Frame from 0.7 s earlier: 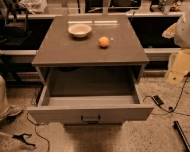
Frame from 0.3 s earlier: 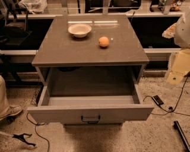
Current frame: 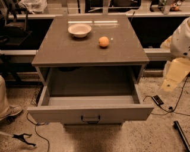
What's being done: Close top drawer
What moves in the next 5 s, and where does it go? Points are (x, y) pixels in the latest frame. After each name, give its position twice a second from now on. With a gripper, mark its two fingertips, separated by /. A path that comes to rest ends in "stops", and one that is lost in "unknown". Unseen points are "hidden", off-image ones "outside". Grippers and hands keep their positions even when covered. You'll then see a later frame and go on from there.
gray top drawer: (91, 95) (91, 95) (91, 95) (91, 95) (91, 95) (91, 95) (91, 95) (91, 91) (91, 88) (91, 86) (90, 83)
robot gripper with yellow fingers: (164, 93)/(163, 83) (150, 113)/(148, 107) (140, 128)/(137, 123) (132, 137)/(130, 132) (128, 141)/(125, 136) (129, 139)/(126, 134) (128, 134)/(125, 129) (128, 127)/(125, 122) (126, 123)/(123, 118) (124, 118)/(121, 113) (120, 109)/(118, 104)

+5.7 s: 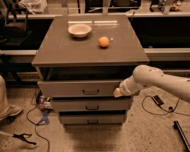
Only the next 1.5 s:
robot gripper with yellow fingers: (115, 97)/(114, 93) (113, 93)/(111, 89) (112, 92)/(111, 88) (112, 92)/(111, 88)

